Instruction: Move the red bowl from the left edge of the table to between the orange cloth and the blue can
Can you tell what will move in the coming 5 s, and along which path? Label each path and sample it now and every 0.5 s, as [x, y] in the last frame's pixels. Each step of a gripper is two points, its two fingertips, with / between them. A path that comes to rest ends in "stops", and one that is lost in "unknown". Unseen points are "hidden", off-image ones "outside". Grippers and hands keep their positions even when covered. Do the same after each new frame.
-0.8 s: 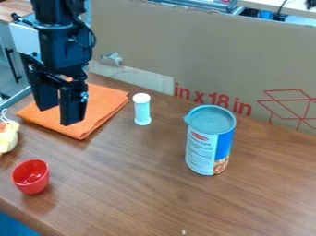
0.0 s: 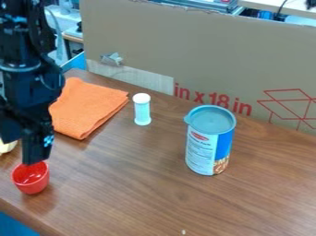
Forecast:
red bowl: [31, 176] [31, 176] [31, 176] [31, 177] [31, 178] [42, 169] [76, 147] [107, 134] [116, 133] [116, 138] [115, 139]
black robot gripper: [11, 140]/[35, 161] [15, 163]/[37, 185] [23, 172]/[45, 193] [28, 177]/[48, 197] [33, 184]/[45, 196] [48, 178]/[53, 184] [81, 158]/[85, 162] [110, 144]/[114, 148] [118, 142]/[121, 146] [114, 140]/[120, 147] [105, 116]/[118, 135]

